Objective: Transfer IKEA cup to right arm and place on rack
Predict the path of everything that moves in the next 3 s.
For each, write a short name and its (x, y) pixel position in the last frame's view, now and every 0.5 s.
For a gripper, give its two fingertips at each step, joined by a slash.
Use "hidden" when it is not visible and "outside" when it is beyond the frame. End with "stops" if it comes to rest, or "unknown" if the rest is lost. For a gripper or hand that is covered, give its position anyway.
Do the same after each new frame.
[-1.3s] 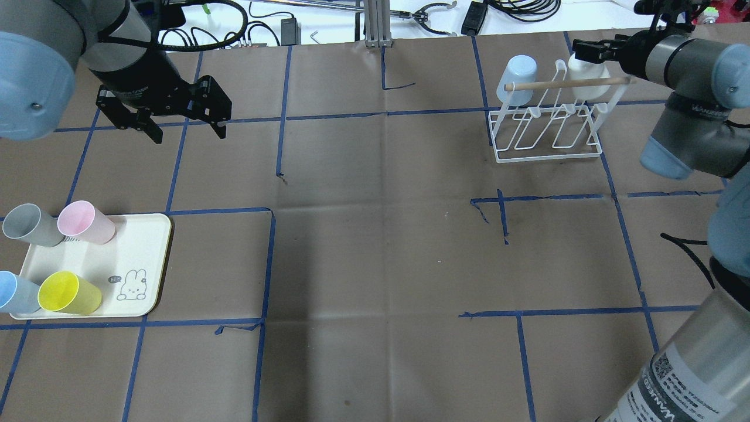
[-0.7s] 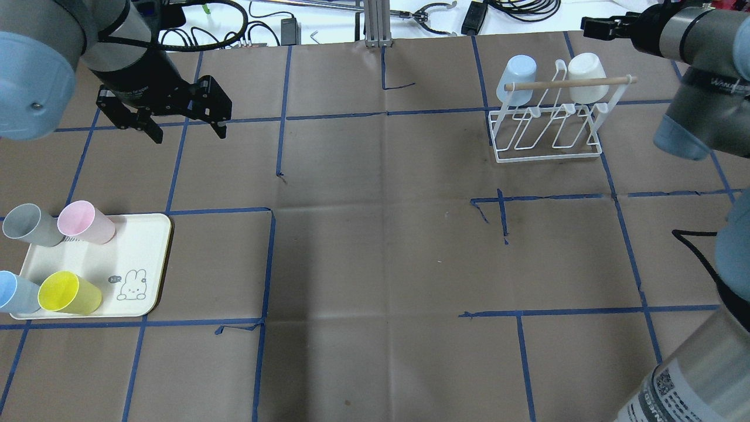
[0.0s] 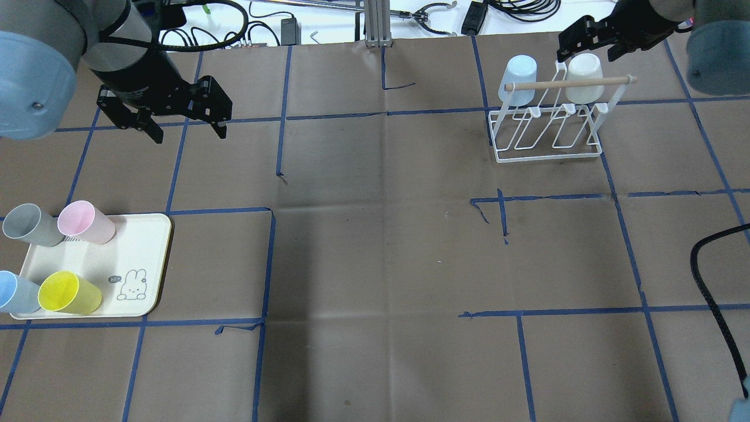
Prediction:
robot's right gripper: (561, 56)/(607, 56) (502, 116)/(553, 115) (494, 166)/(555, 166) (496, 175)/(559, 175) stops

